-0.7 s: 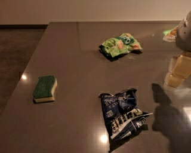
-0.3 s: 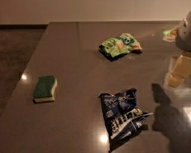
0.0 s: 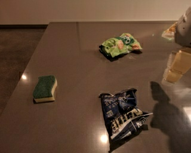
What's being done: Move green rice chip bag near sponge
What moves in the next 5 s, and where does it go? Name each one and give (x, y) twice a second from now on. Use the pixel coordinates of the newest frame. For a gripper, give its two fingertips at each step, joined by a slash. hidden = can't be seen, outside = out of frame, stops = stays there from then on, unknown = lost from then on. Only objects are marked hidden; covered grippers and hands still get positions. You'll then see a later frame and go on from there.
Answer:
green rice chip bag: (120, 46) (120, 46) (120, 46) (120, 46) (120, 46) (120, 46) (120, 46) (120, 45) (118, 45) (114, 43) (104, 43)
robot gripper: (167, 84)/(163, 36) (154, 68)/(152, 27) (144, 61)/(142, 25) (135, 57)/(133, 25) (127, 53)/(124, 26) (123, 54)/(118, 29) (120, 53)/(117, 35) (119, 52)/(117, 40) (117, 49)/(115, 41) (113, 46)/(111, 39) (105, 46)/(102, 38)

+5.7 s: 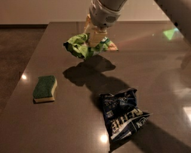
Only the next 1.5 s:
green rice chip bag: (89, 46) (80, 52) (73, 56) (71, 67)
robot gripper: (92, 48)/(88, 40) (82, 53)/(78, 44) (75, 58)/(71, 48) (71, 61)/(65, 49)

